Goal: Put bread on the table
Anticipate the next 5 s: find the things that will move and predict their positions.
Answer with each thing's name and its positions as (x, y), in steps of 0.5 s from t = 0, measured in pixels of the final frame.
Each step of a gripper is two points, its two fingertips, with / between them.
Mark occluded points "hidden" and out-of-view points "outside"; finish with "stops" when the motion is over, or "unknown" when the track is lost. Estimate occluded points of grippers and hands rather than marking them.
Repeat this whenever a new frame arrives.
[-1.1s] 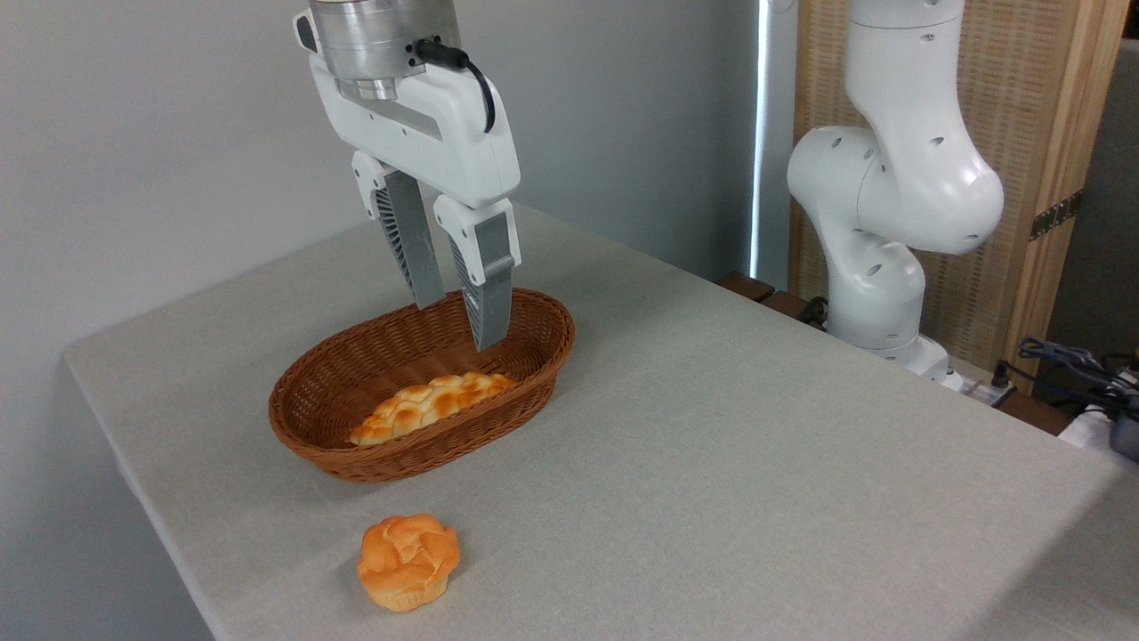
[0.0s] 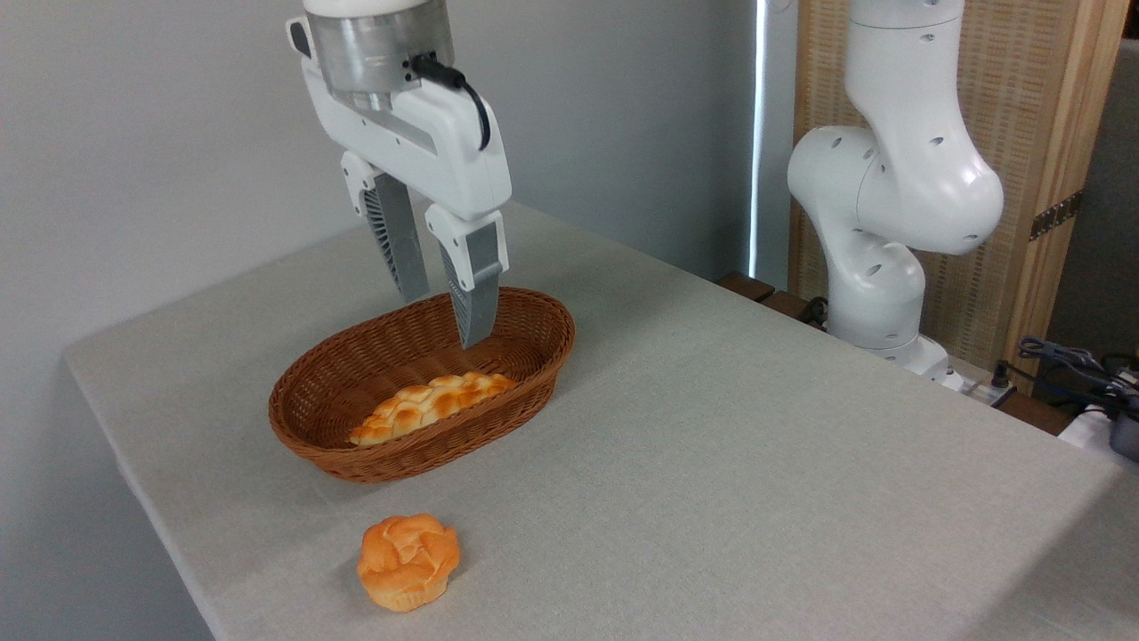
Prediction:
long braided bread: (432, 410) (432, 410) (432, 410) (432, 410) (432, 410) (432, 411) (433, 409) (436, 399) (441, 364) (506, 396) (559, 444)
robot gripper: (411, 303)/(470, 347) (376, 335)/(427, 374) (388, 376)/(436, 413) (399, 386)/(441, 424) (409, 391)/(448, 424) (420, 395)/(454, 424) (420, 393)/(453, 421) (422, 383)/(448, 410) (424, 346)/(451, 374) (486, 375)/(515, 407) (543, 420)/(574, 454)

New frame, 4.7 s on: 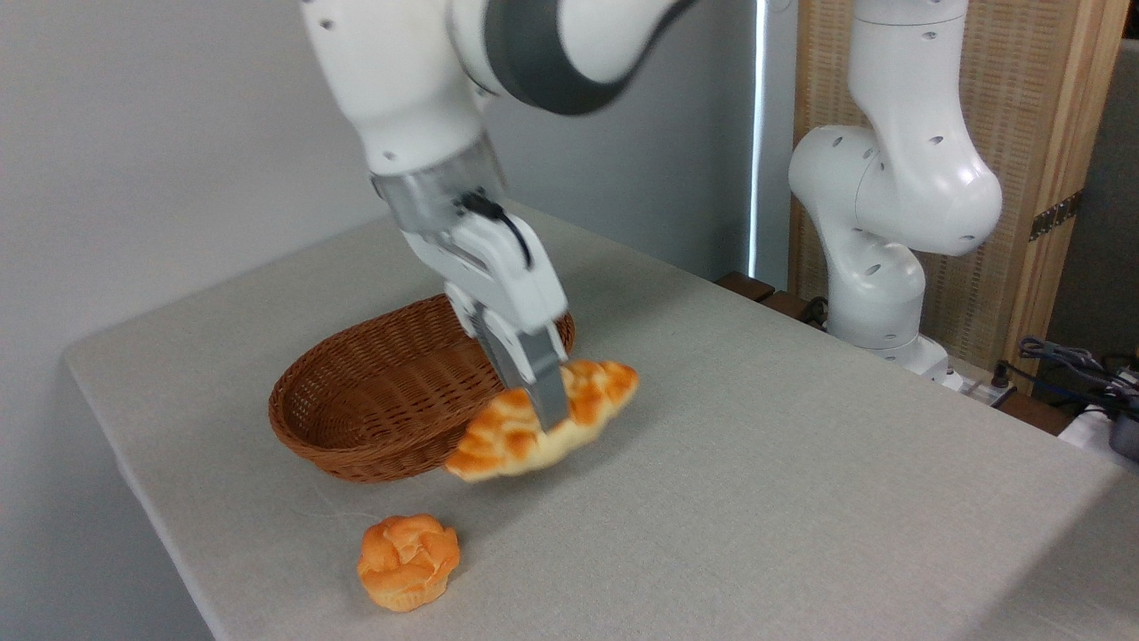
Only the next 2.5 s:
long braided bread: (543, 420) (570, 460) (582, 485) stops
robot gripper: (521, 397)/(552, 431) (557, 436)/(590, 470) (565, 453)/(604, 486) (466, 371)/(518, 412) (400, 307)/(461, 355) (404, 301)/(466, 347)

